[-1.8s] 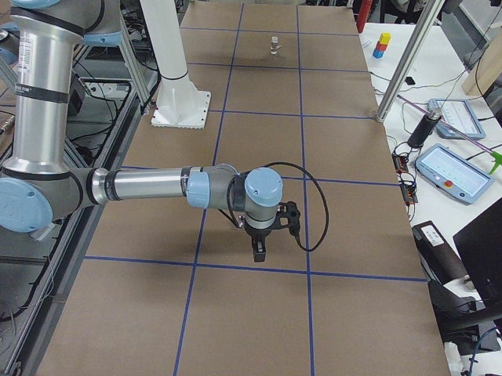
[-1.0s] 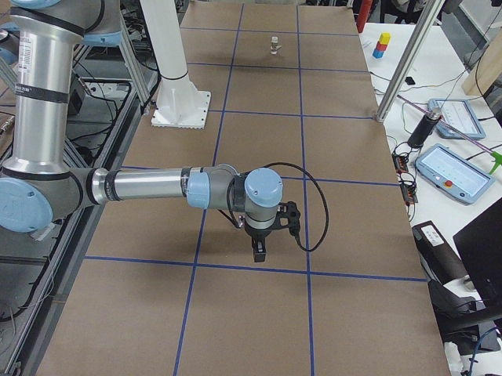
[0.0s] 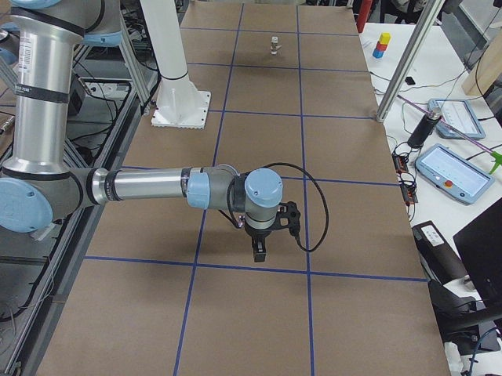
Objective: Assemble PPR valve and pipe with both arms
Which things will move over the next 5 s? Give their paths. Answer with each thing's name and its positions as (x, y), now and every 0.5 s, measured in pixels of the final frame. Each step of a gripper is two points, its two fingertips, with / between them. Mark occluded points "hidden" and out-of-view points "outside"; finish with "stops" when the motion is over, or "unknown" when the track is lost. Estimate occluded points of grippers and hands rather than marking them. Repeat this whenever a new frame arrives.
white PPR valve: (275, 45) (275, 45) (275, 45) (275, 45) (275, 45) (276, 46) (277, 47) (278, 55) (278, 71) (279, 87) (280, 101)
robot's left gripper: outside (285, 19)/(281, 23) (277, 36)/(272, 42) (274, 40)/(269, 47) (273, 42)/(269, 48) (273, 44)/(269, 49) (273, 45)/(271, 48) (281, 48)/(279, 52) (277, 67)/(277, 72) (277, 89)/(277, 94) (278, 100)/(279, 106)

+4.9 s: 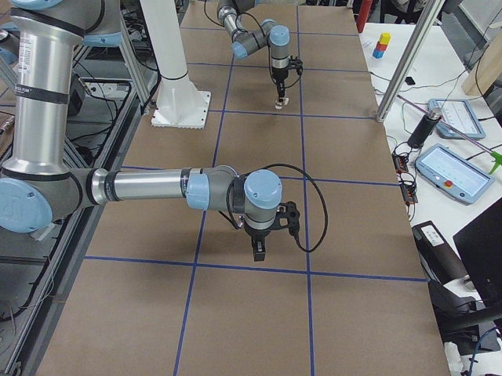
robot's left gripper: (278, 99)/(278, 104) (279, 106)/(280, 112) (279, 103)/(280, 112) (284, 92)/(284, 103) (286, 62)/(283, 71) (288, 35)/(282, 44) outside/(282, 7) outside stops
robot's right gripper: (255, 227)/(257, 254) (255, 227)/(258, 254) (256, 226)/(259, 254) (256, 226)/(259, 254) (255, 227)/(257, 254) (255, 227)/(258, 254) (267, 217)/(274, 243) (260, 199)/(266, 224) (249, 194)/(252, 217) (248, 202)/(251, 221) (246, 203)/(250, 221)

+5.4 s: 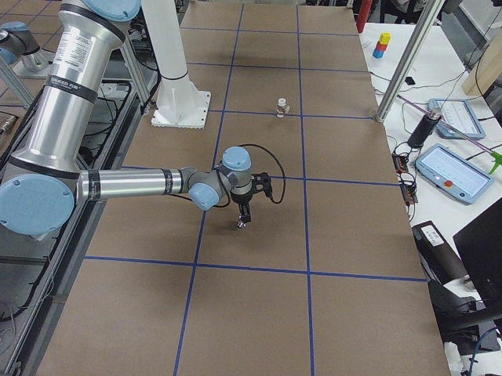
small metal pipe fitting: (242, 222) (242, 222) (242, 222) (242, 222) (255, 200) (269, 175) (283, 149) (285, 116) (283, 101) (281, 91) (280, 93)
robot's right gripper: (242, 205)/(246, 221) (242, 209)/(246, 224) (242, 211)/(245, 225) (243, 216)/(244, 222) (248, 208)/(250, 213) (269, 183)/(271, 188) (284, 142)/(285, 147) (286, 110)/(286, 114) (284, 89)/(284, 93) (282, 85)/(281, 88) (282, 90)/(282, 92)

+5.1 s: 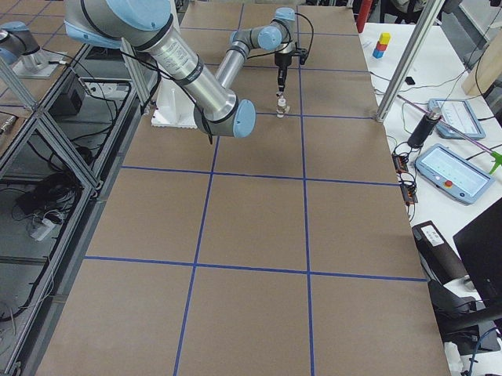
robot's left gripper: outside outside outside outside outside outside outside outside outside outside outside/(264, 1)
robot's right gripper: (283, 90)/(282, 93) (284, 91)/(283, 94) (284, 90)/(283, 93) (284, 90)/(284, 93) (284, 91)/(284, 94) (283, 91)/(283, 94) (283, 92)/(282, 95) (285, 87)/(283, 97) (301, 80)/(300, 91) (328, 87)/(331, 101) (339, 134)/(348, 150)

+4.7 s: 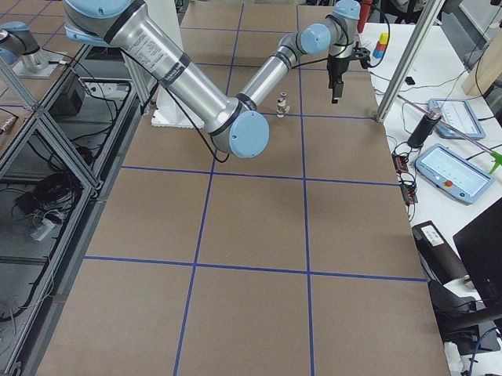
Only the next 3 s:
robot's right gripper: (335, 99)/(340, 114) (335, 154)/(345, 172) (303, 216)/(310, 240) (278, 248)/(279, 275) (279, 226)/(278, 252) (276, 240)/(280, 267) (276, 242)/(281, 269)

